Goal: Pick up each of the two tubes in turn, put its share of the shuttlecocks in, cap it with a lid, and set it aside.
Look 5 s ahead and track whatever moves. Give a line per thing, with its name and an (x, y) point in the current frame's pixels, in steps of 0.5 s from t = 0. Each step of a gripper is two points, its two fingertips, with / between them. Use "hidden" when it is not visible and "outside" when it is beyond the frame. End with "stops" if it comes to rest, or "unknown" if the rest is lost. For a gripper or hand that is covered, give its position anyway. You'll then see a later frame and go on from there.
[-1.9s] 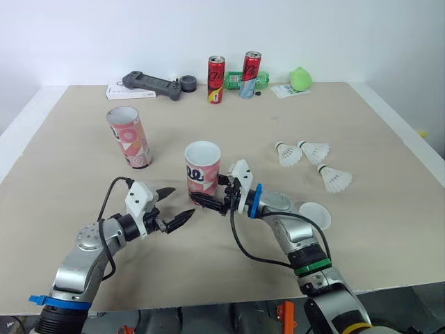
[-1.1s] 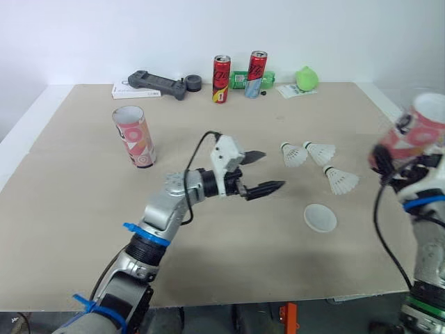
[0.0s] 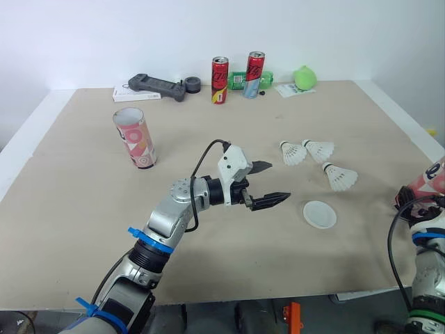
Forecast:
pink patterned tube: (432, 186) (431, 189) (429, 193) (426, 198) (424, 200) (424, 195) (424, 198) (424, 205) (424, 209) (424, 208) (423, 205)
left gripper: (273, 165)/(291, 194) (273, 168)/(292, 196) (274, 169)/(293, 197) (274, 168)/(294, 197) (275, 168)/(294, 197) (275, 168)/(295, 196) (276, 168)/(296, 197) (277, 169)/(296, 197) (277, 169)/(296, 198) (263, 169)/(282, 196) (241, 170)/(261, 192)
right gripper: (426, 186)/(403, 188) (422, 190)/(398, 195) (418, 194)/(393, 201) (414, 200)/(390, 208) (413, 202)/(389, 210) (412, 198)/(388, 206) (412, 200)/(388, 209) (412, 209)/(388, 218) (412, 216)/(386, 228) (389, 213)/(364, 225) (352, 207)/(330, 218)

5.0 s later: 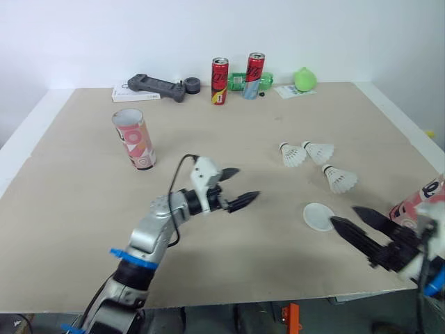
pink patterned tube: (135, 137) (135, 137) (140, 134) (144, 130) (143, 128) (159, 144) (173, 156) (176, 159) (182, 158) (185, 158) (186, 156)
white shuttlecock: (292, 154) (292, 154) (292, 154) (292, 154) (292, 154) (292, 154) (292, 154) (290, 149) (249, 145) (213, 159) (205, 156)
left gripper: (241, 170)/(261, 192) (145, 168)/(177, 173) (132, 152)/(162, 154) (136, 141)/(167, 142) (136, 138)/(163, 138) (144, 136)/(152, 153) (156, 138)/(159, 162) (160, 140)/(162, 163) (165, 142)/(168, 164) (168, 144)/(172, 165) (170, 144)/(174, 164)
right gripper: (352, 207)/(330, 218) (257, 159)/(239, 179) (243, 146)/(224, 166) (242, 145)/(223, 165) (254, 146)/(231, 164) (292, 158)/(266, 165) (296, 151)/(272, 153) (291, 147)/(280, 148) (245, 148)/(240, 150) (213, 158)/(205, 171) (213, 147)/(198, 174)

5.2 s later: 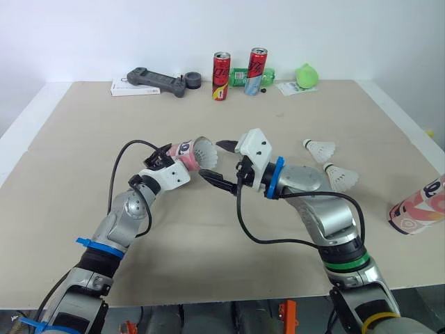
pink patterned tube: (188, 154) (183, 145) (187, 142) (198, 147) (199, 151) (199, 152) stops
white shuttlecock: (339, 178) (339, 178) (339, 178) (339, 178) (340, 177) (330, 160) (245, 153) (220, 154) (218, 154) stops
left gripper: (171, 143)/(177, 164) (168, 147)/(185, 158) (171, 148)/(193, 158) (180, 145)/(194, 163) (181, 143)/(190, 164) (181, 142)/(188, 164) (189, 143)/(194, 165) stops
right gripper: (215, 143)/(198, 172) (283, 157)/(256, 172) (335, 169)/(304, 174) (348, 174)/(318, 176) (340, 171)/(319, 174) (324, 158)/(317, 160) (238, 155)/(233, 158) (238, 137)/(222, 157) (305, 152)/(278, 164) (325, 148)/(300, 152) (322, 149)/(311, 151)

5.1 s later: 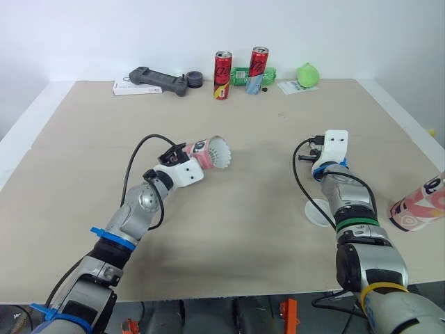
pink patterned tube: (202, 153) (203, 153) (199, 150) (200, 151) (201, 152) (203, 153) (204, 153) (208, 151) (212, 153) (214, 149) (216, 144)
white shuttlecock: (322, 148) (261, 118) (227, 141) (232, 143) (238, 144) (225, 149) (221, 151) (222, 149) hidden hidden hidden
left gripper: (186, 143)/(191, 164) (187, 143)/(193, 164) (183, 142)/(189, 163) (183, 143)/(190, 163) (184, 143)/(190, 164) (186, 144)/(193, 165) (188, 144)/(194, 165) (192, 142)/(198, 163) (194, 144)/(202, 164) (195, 145)/(207, 164) (196, 145)/(213, 162)
right gripper: (322, 149)/(314, 150) (261, 129)/(256, 131) (227, 150)/(223, 153) (235, 152)/(230, 155) (242, 154)/(238, 157) (226, 158)/(222, 161) (220, 140)/(213, 167) (220, 148)/(218, 158) (213, 150)/(212, 155) (237, 148)/(232, 159) (270, 146)/(261, 165)

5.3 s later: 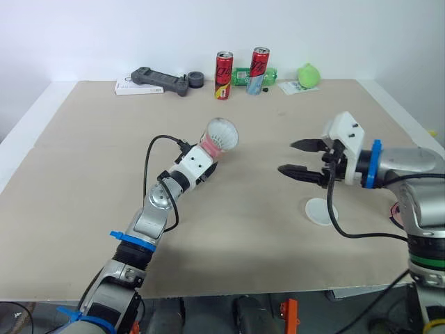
pink patterned tube: (217, 141) (220, 157) (224, 173) (226, 177) stops
white shuttlecock: (222, 135) (223, 148) (224, 160) (226, 163) hidden hidden hidden hidden hidden hidden hidden
round white lid: (319, 216) (319, 214) (319, 212) (276, 163) (235, 155) (229, 159) (230, 161) stops
left gripper: (197, 145)/(217, 161) (205, 162)/(228, 177) (213, 179)/(238, 192) (216, 182)/(241, 195) stops
right gripper: (290, 145)/(277, 168) (305, 171)/(297, 185) (321, 198)/(317, 203) (279, 145)/(275, 150) (232, 137)/(230, 142) (224, 142)/(222, 148) (224, 145)/(223, 150) (224, 147)/(223, 153) (223, 146)/(223, 156) (220, 133)/(224, 163) (219, 143)/(222, 166)

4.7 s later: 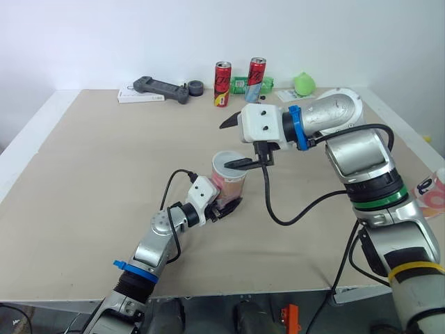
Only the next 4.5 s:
pink patterned tube: (228, 180) (228, 179) (226, 180) (229, 182) (225, 182) (208, 176) (201, 174) (264, 150) (385, 151) (386, 158)
round white lid: (229, 164) (229, 163) (227, 164) (231, 163) (227, 163) (209, 156) (201, 155) (270, 129) (402, 130) (406, 138)
left gripper: (218, 184)/(243, 198) (217, 183)/(243, 197) (216, 184)/(241, 197) (217, 188)/(244, 205) (191, 193)/(207, 217) (181, 191)/(199, 215) (176, 190)/(195, 213) (185, 168)/(204, 191) (244, 153)/(262, 178) (246, 163)/(264, 189)
right gripper: (219, 128)/(224, 166) (218, 153)/(220, 166) (216, 164)/(216, 168) (243, 141)/(241, 152) (241, 181)/(227, 206) (220, 179)/(205, 202) (211, 182)/(196, 200) (269, 167)/(249, 173) (376, 167)/(353, 170) (373, 172)/(351, 173)

